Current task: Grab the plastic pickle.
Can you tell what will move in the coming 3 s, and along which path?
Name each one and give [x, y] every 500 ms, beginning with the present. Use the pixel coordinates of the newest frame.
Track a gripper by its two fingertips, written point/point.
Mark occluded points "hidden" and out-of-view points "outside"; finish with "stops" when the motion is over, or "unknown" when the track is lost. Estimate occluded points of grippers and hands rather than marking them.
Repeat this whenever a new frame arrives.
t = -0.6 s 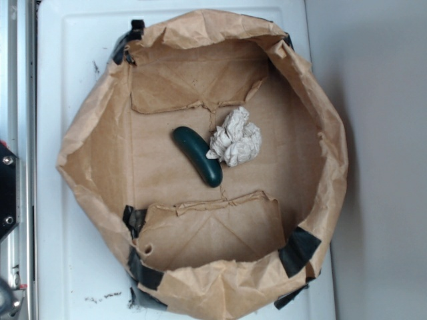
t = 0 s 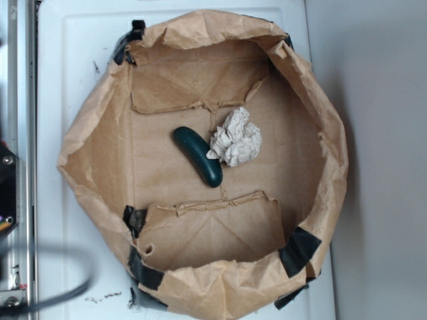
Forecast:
dark green plastic pickle: [199, 155] [199, 155] [199, 155] [199, 155] [202, 152] [206, 148] [208, 146]
crumpled white paper: [236, 139] [236, 139] [236, 139] [236, 139] [247, 143] [262, 149] [271, 153]
black robot gripper: outside outside [160, 112]/[216, 129] [186, 125]/[236, 142] [199, 136]/[246, 154] [210, 145]/[253, 165] [217, 151]/[257, 172]

